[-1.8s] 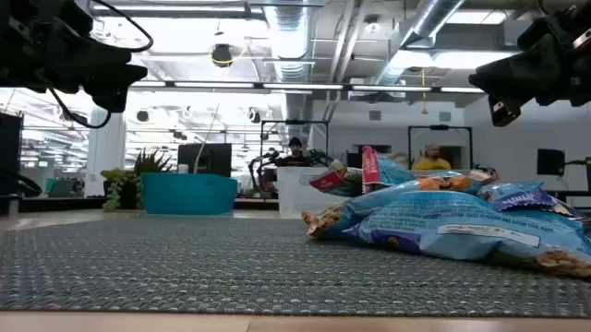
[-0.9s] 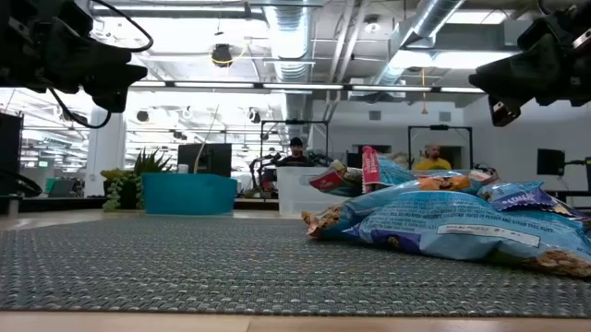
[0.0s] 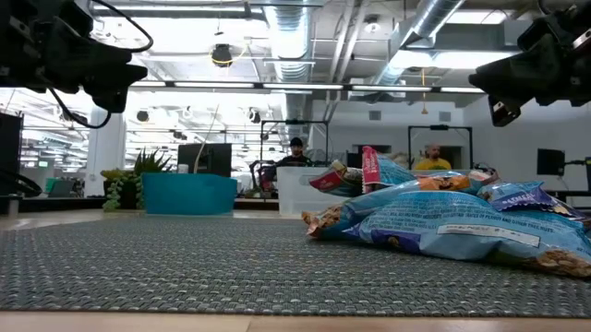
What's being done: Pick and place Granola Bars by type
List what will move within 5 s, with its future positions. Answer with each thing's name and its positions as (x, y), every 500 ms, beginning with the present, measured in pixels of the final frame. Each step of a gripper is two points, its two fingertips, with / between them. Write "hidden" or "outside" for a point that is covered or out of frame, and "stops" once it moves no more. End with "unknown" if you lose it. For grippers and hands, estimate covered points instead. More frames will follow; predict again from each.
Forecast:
silvery snack packet: (356, 191) (356, 191) (356, 191) (356, 191) (356, 191) (349, 193) (341, 197) (329, 198) (316, 199) (303, 199) (305, 202)
blue and orange snack bag: (388, 205) (388, 205) (388, 205) (388, 205) (388, 205) (386, 205) (383, 205) (371, 205) (357, 205) (344, 206) (344, 206)
blue and red snack bag: (390, 175) (390, 175) (390, 175) (390, 175) (390, 175) (387, 175) (384, 175) (373, 176) (359, 176) (346, 177) (349, 178)
blue snack bag: (452, 183) (452, 183) (452, 183) (452, 183) (452, 183) (450, 183) (447, 183) (436, 183) (424, 183) (412, 184) (412, 184)
red and green granola bar: (340, 180) (340, 180) (340, 180) (340, 180) (340, 180) (337, 185) (333, 191) (322, 194) (310, 195) (297, 196) (303, 198)
labelled blue and purple snack bag: (471, 233) (471, 233) (471, 233) (471, 233) (471, 233) (468, 233) (464, 233) (453, 233) (440, 232) (428, 231) (428, 231)
blue and purple snack bag: (519, 197) (519, 197) (519, 197) (519, 197) (519, 197) (515, 197) (511, 197) (497, 197) (481, 197) (464, 196) (464, 196)
robot's left gripper: (146, 74)/(131, 61) (145, 52)/(135, 26) (211, 92)/(217, 70) (302, 144)/(316, 122) (318, 155)/(314, 152) (333, 191)/(324, 195) (344, 218)/(333, 225) (315, 186)/(307, 186) (282, 201)/(263, 199) (287, 207)/(266, 208) (292, 227)/(272, 231)
robot's right gripper: (476, 76)/(470, 83) (476, 76)/(470, 83) (476, 76)/(470, 83) (474, 63)/(469, 73) (473, 59)/(469, 70) (474, 61)/(470, 72) (475, 61)/(471, 72) (475, 68)/(471, 79) stops

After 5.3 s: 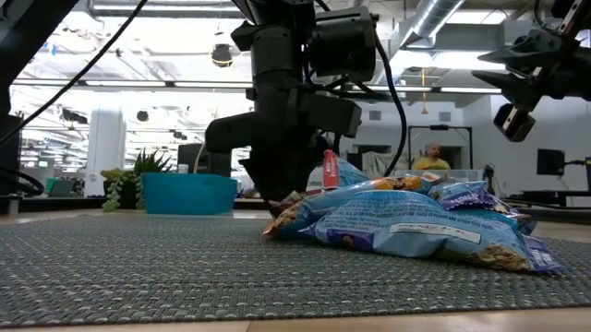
silvery snack packet: (307, 203) (319, 172) (338, 113) (323, 121) (316, 169) (309, 202) (309, 202) (309, 202) (309, 202) hidden hidden
blue and red snack bag: (350, 178) (374, 170) (365, 181) stops
red and green granola bar: (307, 198) (332, 145) hidden hidden hidden hidden hidden hidden hidden hidden hidden
robot's left gripper: (285, 225)/(276, 227) (300, 175)/(299, 173) (315, 123)/(317, 122) (311, 129)/(315, 128) (315, 129)/(322, 126) (323, 125)/(331, 119) (315, 103)/(315, 91) (304, 106)/(303, 93) (243, 141)/(239, 130) (271, 172)/(267, 167) (306, 199)/(303, 197)
robot's right gripper: (478, 66)/(473, 77) (477, 65)/(474, 76) (475, 38)/(470, 49) (466, 58)/(464, 67) (456, 59)/(455, 67) (457, 65)/(456, 72) (478, 64)/(476, 71) (499, 63)/(496, 71) (492, 81)/(490, 88) (476, 82)/(473, 87) (466, 75)/(463, 81)

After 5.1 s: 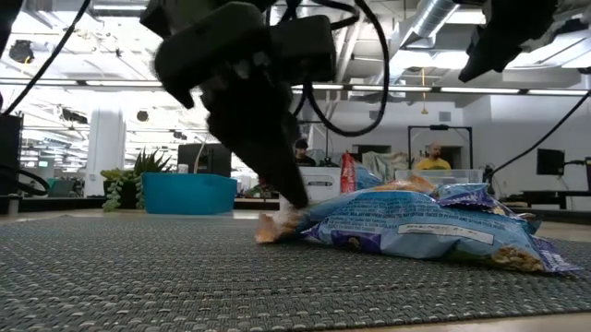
blue and orange snack bag: (340, 211) (340, 211) (340, 153) (329, 119) (310, 126) (313, 156) (316, 196) stops
blue and red snack bag: (365, 181) (355, 199) (351, 206) stops
blue snack bag: (412, 187) (416, 189) (416, 189) (416, 189) (416, 189) (416, 189) (416, 189) (405, 180) (379, 159) (354, 137) (339, 158)
robot's left gripper: (308, 209)/(306, 207) (312, 226)/(311, 224) (304, 192)/(304, 192) (321, 95)/(321, 95) (307, 123)/(308, 123) (307, 122)/(313, 117) (336, 60)/(343, 48) (327, 22)/(333, 7) (330, 10)/outside (291, 3)/outside (257, 42)/(263, 31)
robot's right gripper: (466, 75)/(463, 81) (464, 73)/(461, 79) (463, 72)/(460, 77) (452, 75)/(450, 80) (440, 82)/(440, 86) (438, 81)/(438, 86) (452, 138)/(445, 137) (424, 194)/(409, 185) (421, 218)/(410, 213) (363, 143)/(363, 144) (341, 141)/(342, 141)

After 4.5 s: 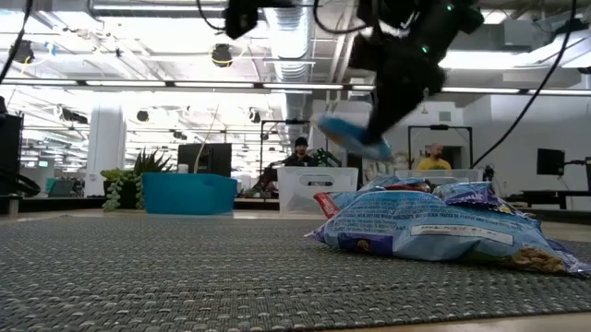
blue and red snack bag: (351, 206) (351, 206) (351, 206) (351, 206) (351, 206) (351, 206) (351, 206) (344, 208) (295, 208) (286, 206) (292, 210)
blue snack bag: (354, 137) (339, 158) (325, 179) (319, 187) (319, 187) (319, 187) (319, 187) (319, 187) hidden hidden (319, 187)
blue snack bag: (377, 193) (377, 193) (377, 193) (377, 193) (377, 193) (377, 193) (377, 193) (373, 191) (334, 188) (301, 179) (271, 156)
dark red granola bar: (409, 188) (409, 188) (409, 188) (409, 188) (409, 188) (409, 188) (409, 188) (412, 187) (390, 188) (386, 192) (386, 192)
labelled blue and purple snack bag: (447, 231) (447, 231) (447, 231) (447, 231) (447, 231) (447, 231) (447, 231) (447, 231) (416, 231) stops
blue and purple snack bag: (469, 196) (469, 196) (469, 196) (469, 196) (469, 196) (469, 196) (469, 196) (469, 196) (440, 195) stops
robot's left gripper: (291, 3)/outside (257, 42)/(263, 31) (255, 44)/(261, 33) (237, 37)/(236, 20) (204, 38)/(191, 17) (156, 5)/outside (136, 6)/outside (135, 11)/outside (135, 11)/outside (136, 12)/outside (144, 18)/outside
robot's right gripper: (363, 143)/(363, 144) (341, 141)/(342, 141) (333, 142)/(339, 143) (347, 113)/(355, 123) (339, 155)/(352, 157) (330, 168)/(352, 171) (347, 212)/(371, 209) (351, 213)/(362, 212) (324, 208)/(324, 208) (290, 177)/(290, 177) (277, 123)/(277, 123)

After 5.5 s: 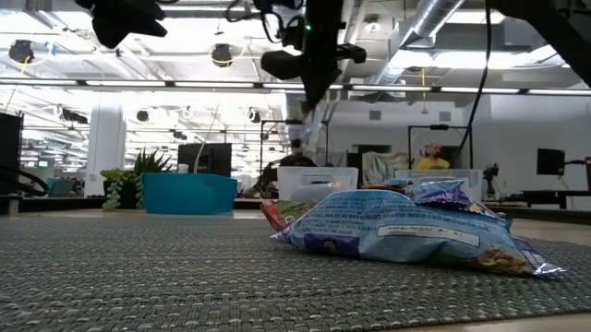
blue snack bag: (312, 127) (316, 184) stops
robot's left gripper: (167, 33)/(166, 20) (172, 42)/(173, 29) (178, 31)/(177, 15) (186, 44)/(185, 29) (188, 41)/(185, 24) (184, 29)/(176, 10) (184, 29)/(175, 10) (184, 29)/(176, 11) (184, 29)/(175, 11) (207, 10)/outside (259, 18)/(260, 11)
robot's right gripper: (314, 106)/(314, 106) (323, 123)/(328, 122) (314, 96)/(328, 94) (412, 118)/(437, 127) (438, 179)/(473, 185) (408, 202)/(442, 209) (434, 181)/(469, 187) (417, 218)/(453, 223) (427, 226)/(439, 228) (420, 164)/(420, 164) (444, 128)/(445, 128)

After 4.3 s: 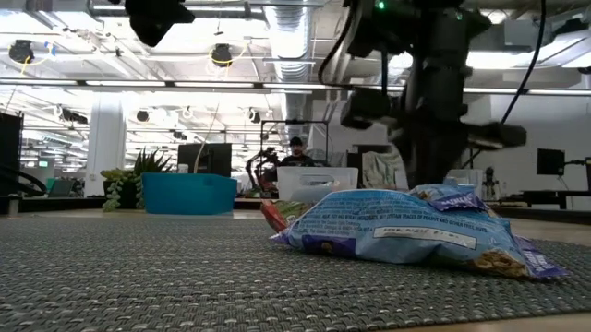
dark red granola bar: hidden hidden (441, 149) (438, 186) hidden hidden hidden hidden hidden hidden hidden
red and green granola bar: hidden hidden hidden hidden hidden hidden hidden (371, 173) (397, 152) (426, 160) (430, 184)
robot's left gripper: (196, 18)/(189, 1) (230, 16)/(229, 2) (285, 21)/(286, 17) (285, 31)/(286, 27) (283, 40)/(284, 35) (267, 65)/(270, 59) (267, 64)/(270, 58) (269, 62)/(271, 56) (286, 13)/(287, 6) (283, 14)/(283, 8) (280, 19)/(280, 13)
robot's right gripper: (416, 203)/(419, 204) (436, 126)/(437, 126) (449, 143)/(450, 143) (436, 145)/(453, 144) (415, 141)/(425, 143) (426, 182)/(422, 181) (407, 215)/(405, 214) (393, 203)/(393, 203) (391, 133)/(392, 133) (430, 152)/(432, 152) (400, 147)/(414, 150)

